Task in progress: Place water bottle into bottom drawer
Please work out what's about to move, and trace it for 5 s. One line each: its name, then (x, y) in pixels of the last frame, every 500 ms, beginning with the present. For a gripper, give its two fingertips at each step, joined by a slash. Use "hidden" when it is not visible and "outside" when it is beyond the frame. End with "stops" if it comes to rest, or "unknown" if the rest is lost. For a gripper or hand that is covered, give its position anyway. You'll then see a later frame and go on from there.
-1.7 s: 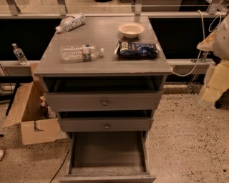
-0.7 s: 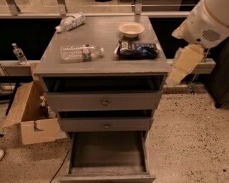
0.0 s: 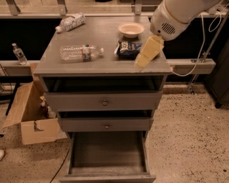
robot gripper with yellow fingers: (138, 68)/(141, 57) (132, 67)/(136, 55) (121, 66)/(125, 53) (109, 65)/(113, 52) (99, 64)/(104, 50) (91, 63)/(96, 50) (84, 63)/(89, 49) (79, 63)/(84, 49) (78, 60)/(80, 52) (78, 61)/(80, 52) (83, 61)/(86, 52)

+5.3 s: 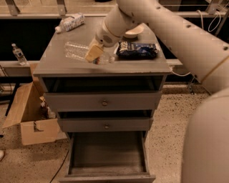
clear plastic water bottle: (89, 54) (100, 59) (101, 64) (104, 75) (108, 92) (111, 106) (112, 118) (113, 130) (114, 135) (114, 138) (115, 140)
robot gripper with yellow fingers: (87, 61)/(91, 51) (98, 66)/(101, 56) (98, 71)/(102, 61) (100, 81)/(104, 71) (104, 97)/(107, 87) (107, 112)/(110, 102) (108, 123)/(111, 114) (109, 135)/(114, 125) (110, 140)/(115, 130) (111, 142)/(116, 132) (112, 144)/(117, 134)

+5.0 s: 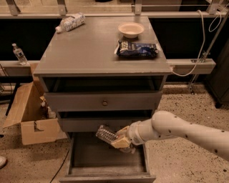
clear plastic water bottle: (115, 140) (116, 143) (117, 145) (119, 147) (123, 148) (126, 149) (129, 150) (129, 152) (129, 153) stops
robot gripper with yellow fingers: (112, 144)/(117, 134) (114, 148)/(117, 138) (115, 150)/(118, 141) (117, 151)/(120, 143) (121, 152)/(123, 143) (124, 153)/(127, 144) (126, 154)/(130, 146) (126, 154)/(130, 147) (126, 155)/(130, 148) (126, 155)/(130, 148) (124, 155)/(132, 146)

